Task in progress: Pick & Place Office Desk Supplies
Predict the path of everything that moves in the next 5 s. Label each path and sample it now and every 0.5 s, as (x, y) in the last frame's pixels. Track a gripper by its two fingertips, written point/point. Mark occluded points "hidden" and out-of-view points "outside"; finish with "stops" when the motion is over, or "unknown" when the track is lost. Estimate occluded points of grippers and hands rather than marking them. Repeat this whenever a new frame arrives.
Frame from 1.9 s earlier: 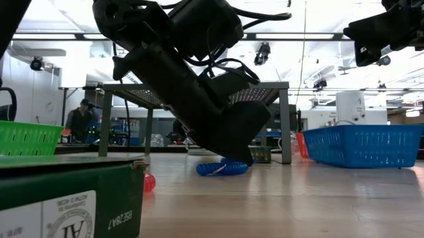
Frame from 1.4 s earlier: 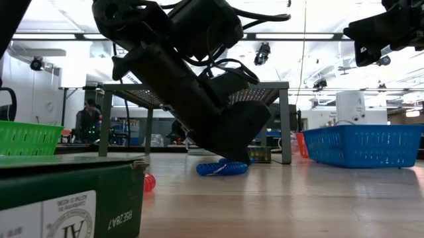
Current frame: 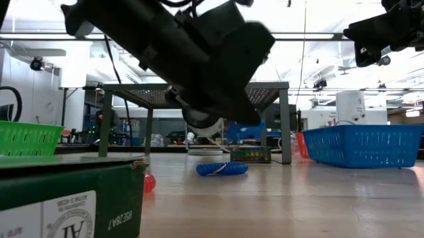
blue coiled ring: (245, 130) (251, 114) (232, 76) (192, 62) (128, 71) (60, 80) (9, 78) (0, 95) hidden hidden hidden
robot's left gripper: (256, 120)/(258, 121) (262, 102)/(265, 102) (250, 59)/(253, 57) (205, 51)/(206, 50) (135, 60)/(137, 60) (66, 88)/(69, 88) (6, 73)/(11, 72) outside outside outside outside

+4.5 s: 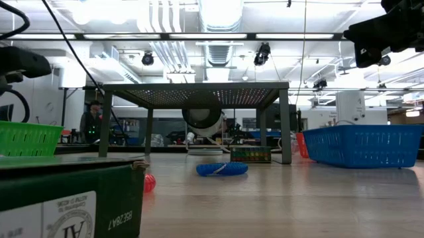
robot's left gripper: outside outside outside (28, 98)/(47, 93) (103, 79)/(113, 75) (137, 47)/(140, 43) (144, 67)/(150, 60) (104, 110)/(115, 100) (81, 142)/(98, 135) (65, 168)/(87, 164) (74, 170)/(92, 168)

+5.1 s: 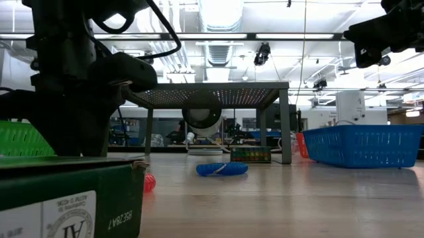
red coiled ring: hidden hidden hidden hidden (95, 118) (67, 98) (12, 105) hidden hidden hidden hidden
robot's left gripper: (75, 170)/(92, 168) (73, 177)/(90, 175) (73, 176)/(81, 175) (74, 174)/(78, 174) (85, 121)/(88, 120) (61, 94)/(64, 94) outside outside outside outside (19, 95)/(32, 94)

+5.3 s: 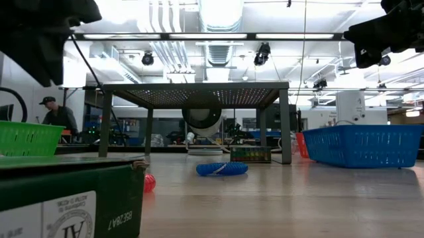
red coiled ring: (126, 183) (126, 183) (126, 183) (126, 183) (126, 183) (126, 183) (126, 183) (126, 183) (126, 183) (127, 174) (118, 138)
robot's left gripper: (49, 87)/(60, 85) (94, 73)/(102, 70) (123, 80)/(129, 73) (119, 112)/(130, 104) (126, 137)/(141, 131) (106, 159)/(119, 156) (109, 178)/(119, 179) (110, 186)/(119, 187) (112, 190)/(120, 191) (113, 190)/(116, 191) (115, 167)/(118, 167)

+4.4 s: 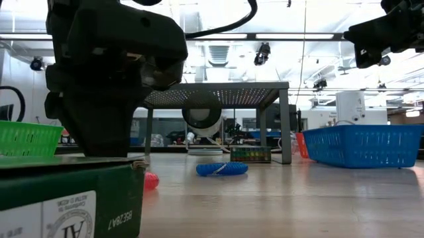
red coiled ring: (129, 181) (120, 145) (111, 108) (60, 91) (23, 83) hidden hidden hidden hidden hidden hidden
robot's left gripper: (112, 190)/(116, 191) (112, 179)/(114, 179) (109, 116)/(111, 115) (59, 76)/(62, 76) outside outside outside outside outside (34, 85)/(47, 81) (102, 67)/(112, 60)

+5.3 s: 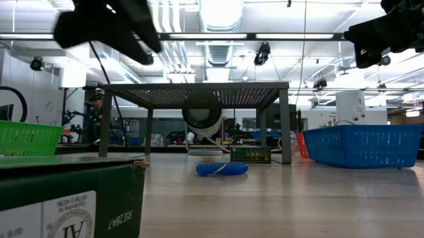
blue coiled ring: (222, 169) (222, 169) (222, 169) (222, 169) (221, 169) (220, 169) (219, 169) (222, 169) (225, 169) (228, 169) (236, 162)
robot's left gripper: (148, 63)/(160, 52) (209, 93)/(222, 84) (222, 136)/(235, 133) (227, 149)/(241, 149) (221, 167)/(235, 166) (221, 167)/(231, 168) (221, 167)/(231, 167) (223, 148)/(234, 146) (221, 143)/(232, 141) (211, 164)/(221, 163) (210, 169)/(220, 168)

